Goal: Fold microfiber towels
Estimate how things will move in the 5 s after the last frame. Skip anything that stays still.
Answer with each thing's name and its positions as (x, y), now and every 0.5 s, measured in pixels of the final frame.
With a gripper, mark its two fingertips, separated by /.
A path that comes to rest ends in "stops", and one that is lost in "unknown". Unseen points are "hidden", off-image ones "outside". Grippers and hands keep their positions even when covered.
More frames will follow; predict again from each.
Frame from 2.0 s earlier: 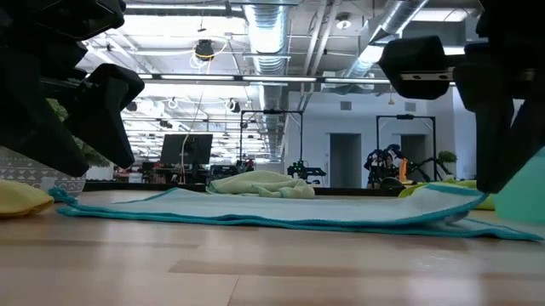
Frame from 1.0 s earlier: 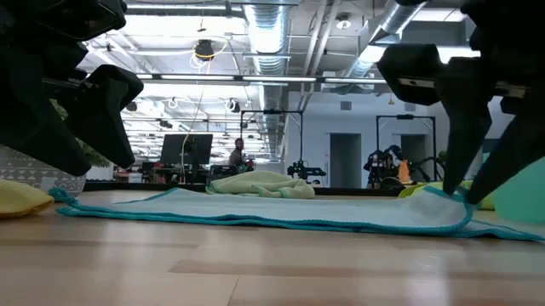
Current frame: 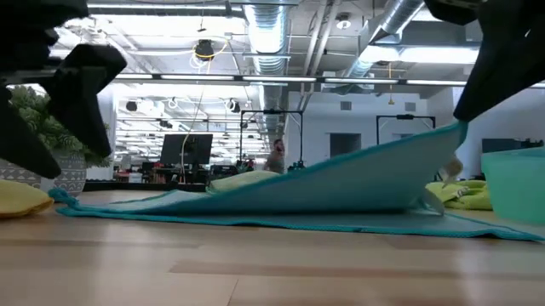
light blue microfiber towel with teal trim: (311, 197) (321, 195) (333, 194) (346, 194) (352, 195) (354, 195) (350, 190) (350, 192) (352, 196) (354, 199) (343, 195)
robot's left gripper: (107, 158)/(61, 178) (99, 164)/(53, 185) (92, 167)/(59, 180) (108, 166)/(93, 172) (129, 175)/(129, 175) (125, 199)/(125, 199) (76, 222)/(76, 222) (142, 179)/(142, 179) (109, 146)/(109, 146) (137, 213)/(89, 234) (140, 181)/(138, 182)
robot's right gripper: (466, 117)/(464, 116) (502, 108)/(500, 107) (490, 70)/(488, 69) outside outside outside outside outside outside outside outside

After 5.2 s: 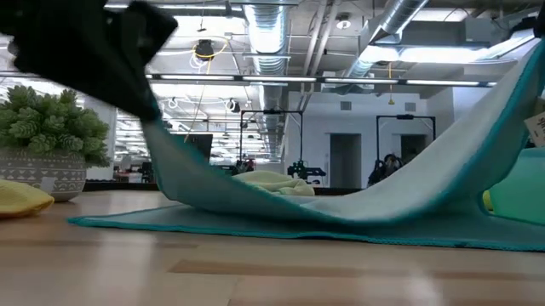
light blue microfiber towel with teal trim: (332, 192) (311, 170) (293, 170) (293, 183) (296, 195) (294, 198) (289, 201) (288, 199) (287, 197) (287, 202) (290, 209)
green plastic bowl: (526, 186) (526, 186) (526, 186) (526, 186) hidden hidden hidden hidden (541, 174) stops
robot's left gripper: (161, 120)/(161, 120) (201, 75)/(201, 75) (190, 85)/(190, 86) (180, 123)/(180, 123) (164, 133)/(164, 133) (136, 146)/(136, 146) (132, 143)/(132, 143) (136, 133)/(135, 133) (103, 147)/(103, 147) (95, 165)/(90, 166) (106, 162)/(84, 164)
robot's right gripper: outside (416, 81)/(416, 81) (376, 77)/(376, 76) (396, 120)/(396, 119) (425, 145)/(425, 144) (440, 150)/(439, 150) (426, 131)/(425, 130) (408, 142)/(408, 142) (479, 144)/(479, 144) (485, 166)/(484, 166) (512, 169)/(511, 169)

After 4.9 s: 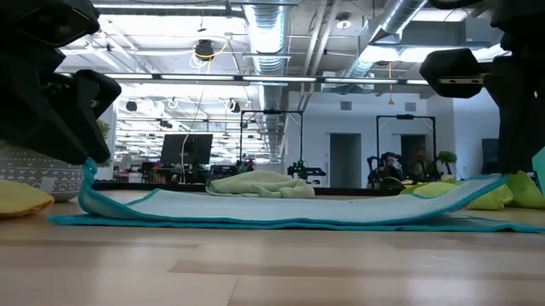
light blue microfiber towel with teal trim: (290, 209) (290, 209) (293, 211) (296, 212) (298, 212) (315, 212) (319, 214) (323, 217) (324, 219) (292, 219) (268, 218)
plant in patterned grey pot: (46, 144) (46, 144) (46, 144) (46, 144) (46, 144) (37, 145) stops
robot's left gripper: (106, 161)/(85, 164) (117, 165)/(98, 167) (124, 149)/(110, 151) (135, 149)/(120, 151) (103, 218)/(83, 226) (124, 178)/(120, 187) (181, 150)/(178, 152) (178, 200)/(176, 208) (219, 139)/(215, 139) (218, 216)/(213, 225) (217, 163)/(209, 166)
robot's right gripper: (513, 170)/(512, 170) (509, 167)/(508, 167) (529, 167)/(527, 167) outside/(533, 165) (484, 144)/(465, 148) (515, 233)/(507, 233) (425, 183)/(422, 183) (401, 249)/(396, 249) (334, 103)/(332, 106) (416, 251)/(413, 250) (374, 120)/(371, 123)

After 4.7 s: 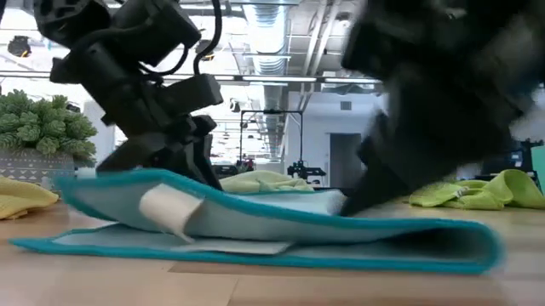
light blue microfiber towel with teal trim: (271, 218) (266, 218) (273, 219) (280, 220) (285, 221) (281, 223) (275, 223) (276, 226) (272, 234) (272, 234) (266, 221)
robot's left gripper: (220, 199)/(215, 207) (204, 175)/(189, 176) (180, 218)/(157, 225) (192, 166)/(160, 169) (129, 210)/(82, 216) (109, 238)/(64, 247) (100, 141)/(43, 126) (183, 168)/(145, 162) (150, 290)/(84, 301) (142, 269)/(63, 261) (212, 152)/(193, 142)
robot's right gripper: (341, 213)/(340, 214) (427, 162)/(418, 165) (475, 250)/(469, 249) (437, 196)/(430, 197) (437, 195)/(431, 196) (437, 196)/(431, 196) (438, 198)/(432, 198) (439, 200)/(433, 200) (411, 161)/(406, 162) (332, 242)/(330, 242) (313, 238)/(313, 238)

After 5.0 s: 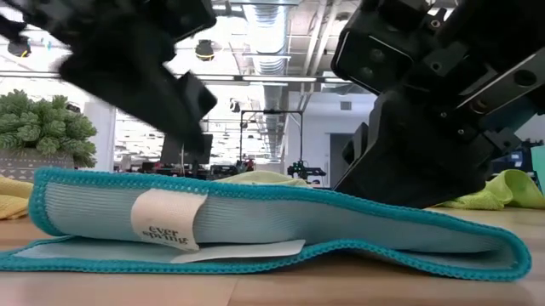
light blue microfiber towel with teal trim: (266, 221) (266, 224) (267, 231) (261, 228) stops
robot's left gripper: (212, 152)/(193, 142) (173, 260)/(157, 262) (151, 293)/(140, 296) (202, 171)/(185, 167) (197, 224)/(172, 227) (162, 263)/(157, 265) (187, 251)/(184, 253) (186, 243)/(161, 259) (203, 116)/(143, 118) (179, 203)/(176, 204) (65, 254)/(63, 255)
robot's right gripper: (313, 238)/(313, 238) (316, 242)/(315, 241) (331, 177)/(329, 177) (332, 253)/(330, 252) (334, 257)/(332, 256) (332, 256)/(330, 255) (307, 224)/(301, 225) (305, 252)/(304, 251) (309, 259)/(308, 259) (311, 261)/(309, 261) (312, 264)/(310, 263)

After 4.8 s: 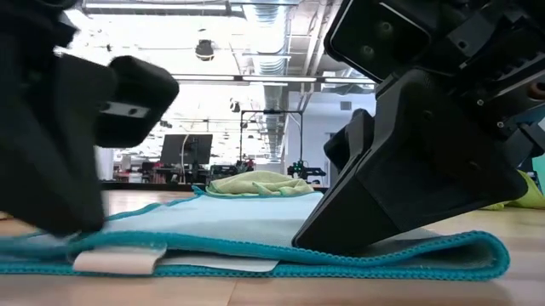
light blue microfiber towel with teal trim: (260, 231) (262, 232) (263, 233) (269, 238) (272, 241) (272, 241) (275, 206) (277, 214) (278, 248) (295, 244) (351, 234)
robot's left gripper: (108, 237)/(106, 238) (69, 270)/(66, 271) (41, 226)/(38, 226) (161, 128)/(160, 128) (169, 166)/(169, 167) (182, 168)/(182, 168) (200, 248)/(200, 249) (201, 244)/(200, 245) (191, 176)/(191, 177) (162, 223)/(162, 223) (176, 180)/(176, 180)
robot's right gripper: (312, 263)/(310, 262) (323, 263)/(320, 262) (415, 272)/(398, 266) (509, 214)/(490, 212) (358, 206)/(297, 185) (329, 301)/(301, 272) (433, 150)/(420, 150) (388, 221)/(366, 217) (542, 241)/(409, 227) (392, 268)/(345, 245) (415, 229)/(398, 218)

